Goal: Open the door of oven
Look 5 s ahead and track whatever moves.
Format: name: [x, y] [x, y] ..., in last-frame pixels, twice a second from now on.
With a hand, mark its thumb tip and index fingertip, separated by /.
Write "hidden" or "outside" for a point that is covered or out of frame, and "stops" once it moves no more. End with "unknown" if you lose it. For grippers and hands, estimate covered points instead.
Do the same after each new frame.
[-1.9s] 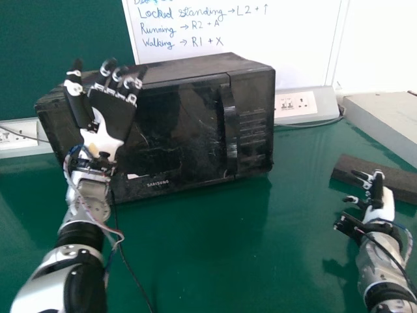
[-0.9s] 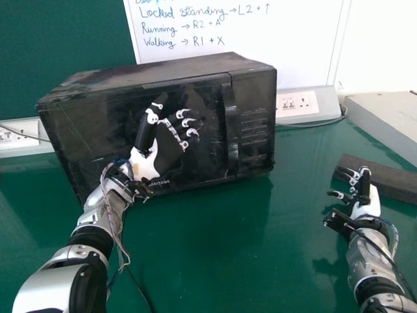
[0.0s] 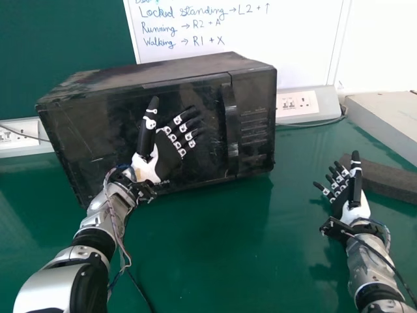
left robot hand: [156, 97]/[195, 108] [159, 99]/[195, 110] [162, 101]/[198, 113] [165, 103]/[201, 117] [167, 105]/[203, 120] [183, 110]/[214, 129] [199, 112]/[223, 132] [209, 109]/[232, 133] [214, 106]/[235, 132] [218, 102]/[241, 128] [221, 98]/[248, 126]

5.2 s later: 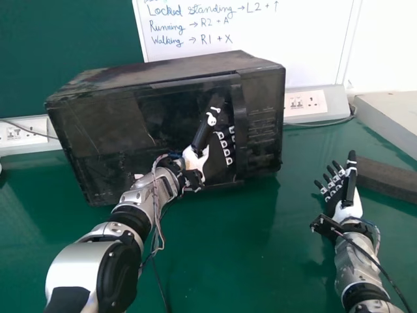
black microwave oven door: [154, 138] [161, 138] [168, 139] [172, 141] [173, 144] [171, 148] [170, 151] [168, 155] [162, 163] [150, 171] [142, 174]
left robot hand: [222, 97]/[250, 126] [224, 100]/[256, 128] [226, 104]/[261, 132] [228, 108]/[265, 138] [224, 115]/[266, 143] [214, 120]/[265, 148] [206, 124]/[266, 151] [200, 123]/[267, 152] [184, 121]/[264, 155] [161, 123]/[243, 165] [133, 129]/[219, 171]
right robot hand: [352, 151]/[334, 161] [352, 151]/[334, 161] [352, 151]/[334, 161] [352, 151]/[329, 160] [352, 151]/[327, 160] [352, 151]/[326, 160] [352, 151]/[326, 160] [353, 151]/[325, 160] [357, 150]/[327, 160] [360, 149]/[327, 160] [363, 149]/[329, 161]

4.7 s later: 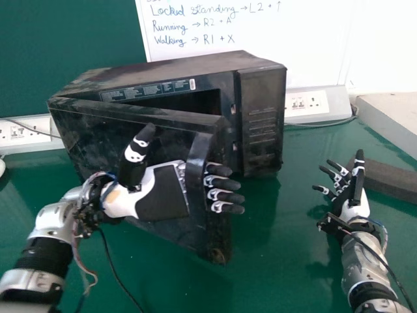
black microwave oven door: [145, 173] [141, 174] [138, 178] [134, 184] [126, 191] [111, 196] [104, 198] [98, 189] stops
left robot hand: [152, 124]/[232, 171] [121, 132]/[210, 170] [111, 136]/[204, 175] [101, 151]/[199, 191] [97, 172]/[185, 219] [76, 174]/[149, 228] [16, 160]/[123, 210] [0, 150]/[110, 194] [0, 150]/[112, 195] [0, 149]/[114, 196] [0, 146]/[115, 196]
right robot hand: [360, 149]/[327, 160] [364, 149]/[330, 162] [363, 150]/[328, 163] [363, 150]/[328, 167] [365, 150]/[329, 170] [369, 150]/[334, 169] [362, 164]/[334, 165] [365, 164]/[336, 164] [365, 164]/[337, 164] stops

